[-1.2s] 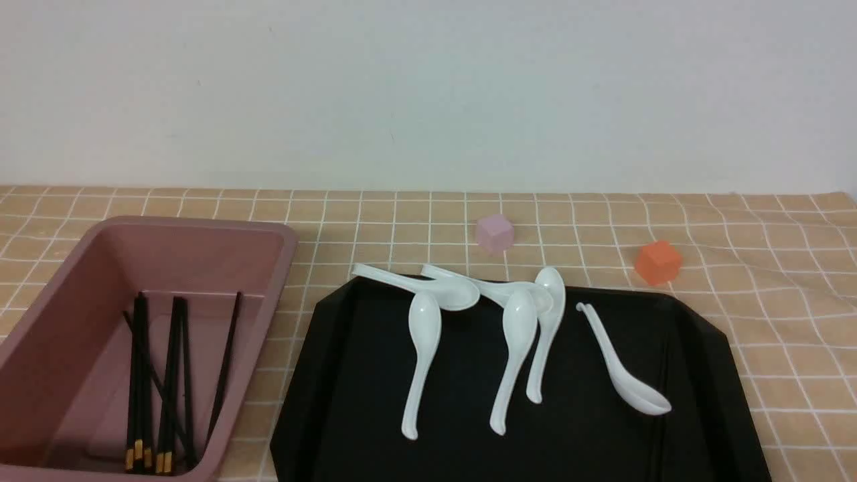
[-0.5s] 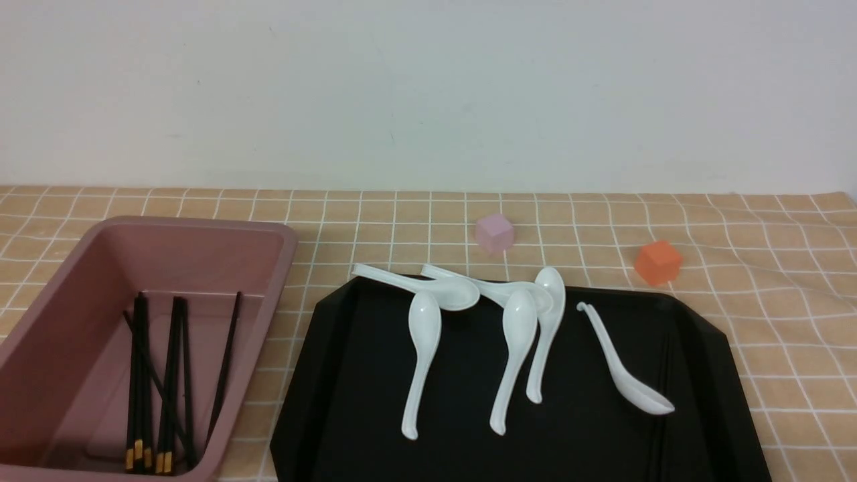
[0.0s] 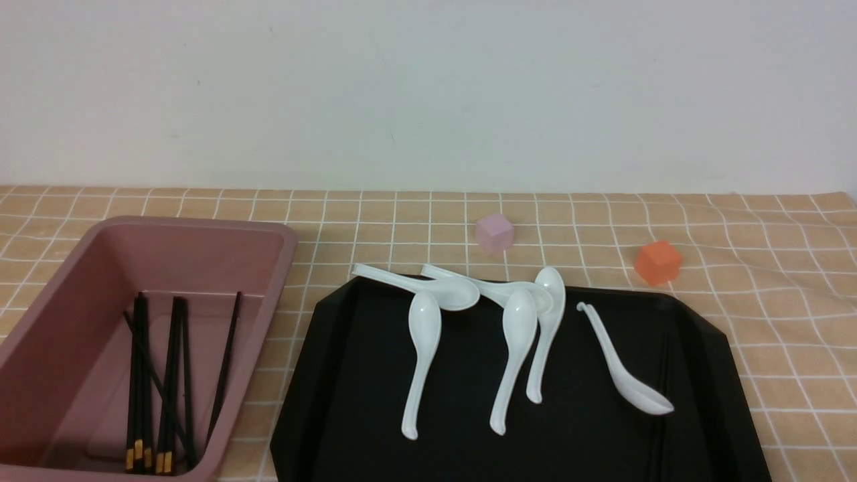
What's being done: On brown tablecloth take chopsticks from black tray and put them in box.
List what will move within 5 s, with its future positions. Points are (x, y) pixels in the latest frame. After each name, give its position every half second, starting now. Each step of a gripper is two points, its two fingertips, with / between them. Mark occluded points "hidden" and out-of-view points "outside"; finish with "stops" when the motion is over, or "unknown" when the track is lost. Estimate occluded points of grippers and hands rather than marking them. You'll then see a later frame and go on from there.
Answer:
black chopsticks with gold ends: (660, 420) (660, 420) (660, 420) (660, 420) (660, 420) (660, 420) (660, 420) (660, 420) (693, 371) (418, 283) (119, 233)
robot's right gripper: outside outside outside outside outside (663, 477)/outside outside outside (698, 468)/(718, 474) (445, 257)/(461, 261) (112, 321)/(134, 319)

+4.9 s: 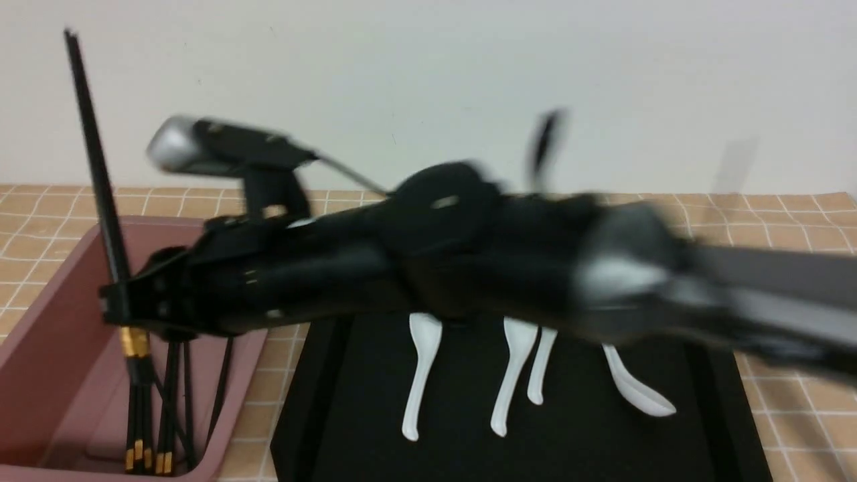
black chopsticks with gold ends: (106, 205) (171, 343) (188, 380) stops
robot's right gripper: (117, 304)/(138, 301) (118, 348)/(161, 342) (371, 230)/(371, 230) (797, 257)/(799, 256) outside outside outside outside outside stops

